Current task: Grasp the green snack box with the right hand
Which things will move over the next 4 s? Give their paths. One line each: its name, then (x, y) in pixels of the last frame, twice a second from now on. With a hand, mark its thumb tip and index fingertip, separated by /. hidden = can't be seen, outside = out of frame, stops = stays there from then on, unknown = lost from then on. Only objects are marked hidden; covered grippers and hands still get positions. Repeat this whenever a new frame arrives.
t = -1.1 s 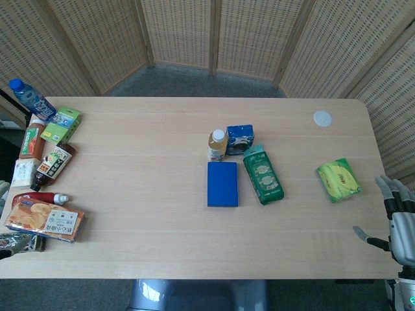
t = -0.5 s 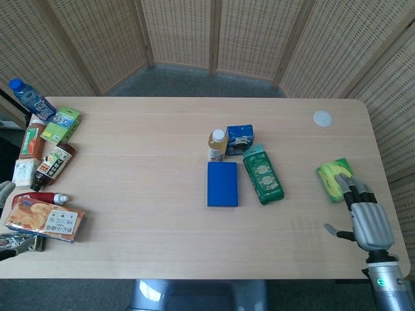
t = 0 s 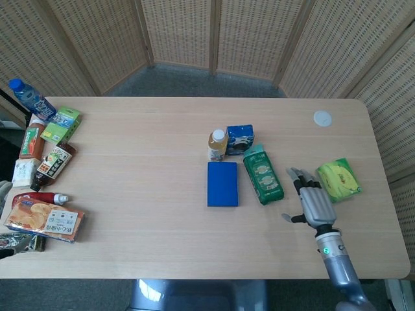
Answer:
green snack box: (263, 174) (263, 174) (263, 174) (263, 174) (263, 174) (262, 174) (262, 170) (259, 157) (256, 138)
right robot hand: (283, 215)/(287, 169) (265, 204)/(270, 164) (258, 196)/(266, 159) (257, 193)/(269, 158) (258, 193)/(271, 161) (260, 192)/(274, 161) (260, 189)/(275, 162) (259, 180)/(273, 150) (257, 170)/(271, 129)

